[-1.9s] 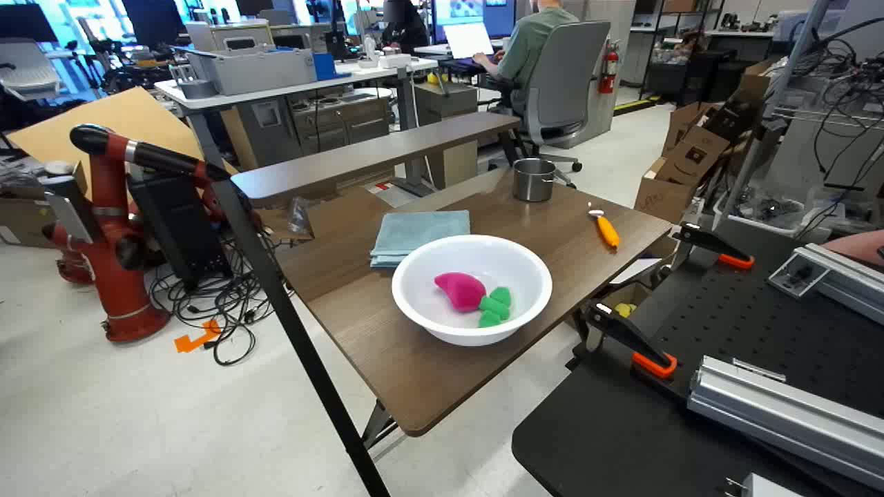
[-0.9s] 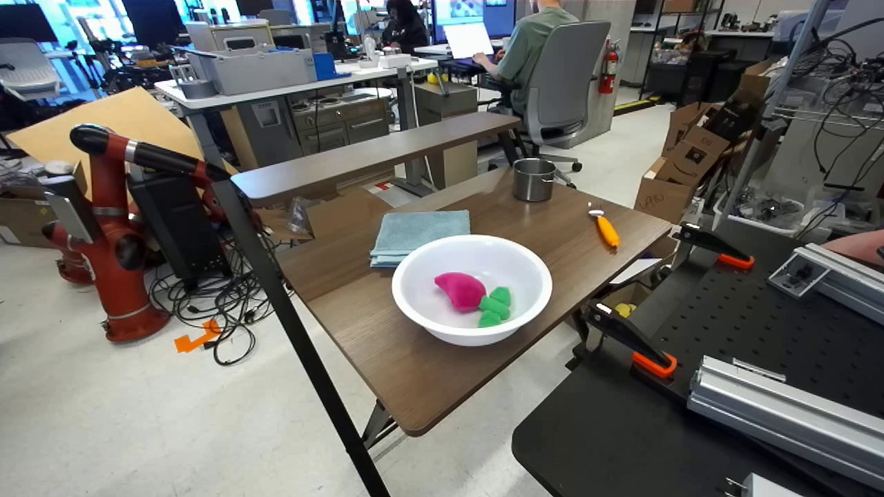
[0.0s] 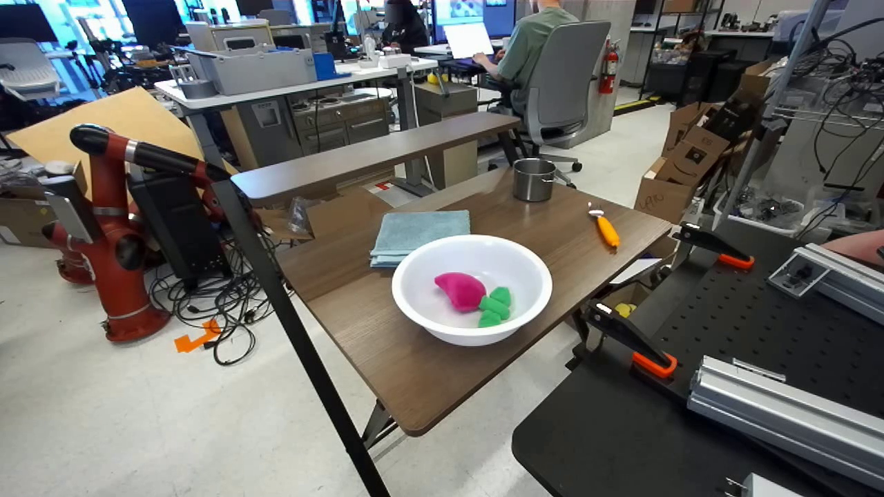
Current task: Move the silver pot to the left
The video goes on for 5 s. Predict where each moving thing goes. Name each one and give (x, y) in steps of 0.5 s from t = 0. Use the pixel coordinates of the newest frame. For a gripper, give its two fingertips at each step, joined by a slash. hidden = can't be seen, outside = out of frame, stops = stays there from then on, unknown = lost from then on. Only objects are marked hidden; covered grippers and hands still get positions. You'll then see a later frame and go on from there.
gripper: outside outside outside outside outside outside (661, 33)/(637, 55) (645, 72)/(633, 91) (601, 98)/(603, 117) (588, 103)/(594, 122) (591, 109)/(597, 128)

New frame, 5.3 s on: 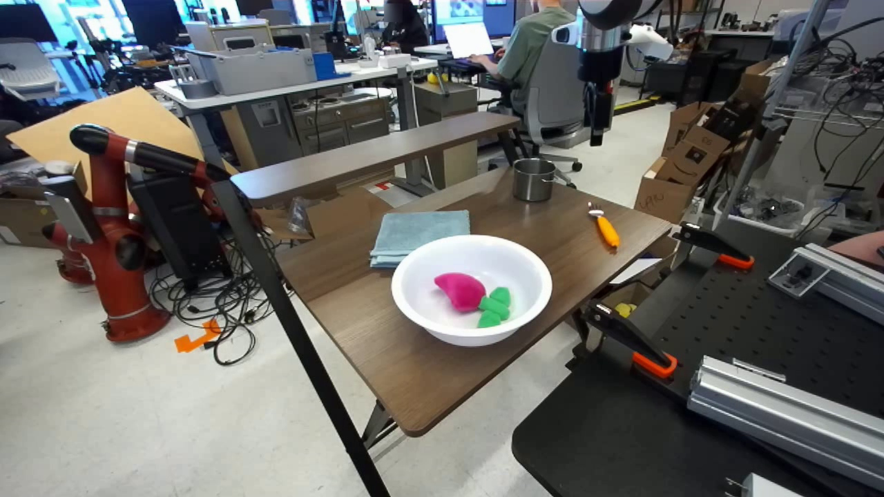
silver pot: (533, 179) (533, 179) (533, 179) (533, 179) (533, 179) (525, 180) (510, 182) (493, 183) (476, 188) (462, 195) (449, 201)
gripper: (589, 127)/(596, 145) (579, 147)/(588, 164) (560, 163)/(575, 180) (562, 167)/(582, 183) (551, 167)/(570, 184) (529, 168)/(549, 185) (515, 175)/(536, 192) (493, 175)/(516, 193) (478, 181)/(501, 198) (462, 188)/(487, 205) (449, 194)/(476, 209)

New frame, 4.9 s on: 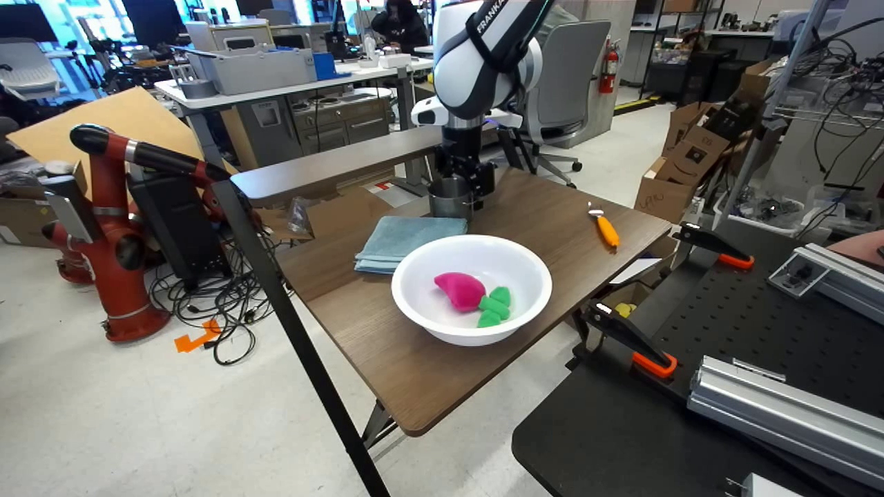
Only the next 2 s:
folded blue cloth: (410, 244) (399, 251) stops

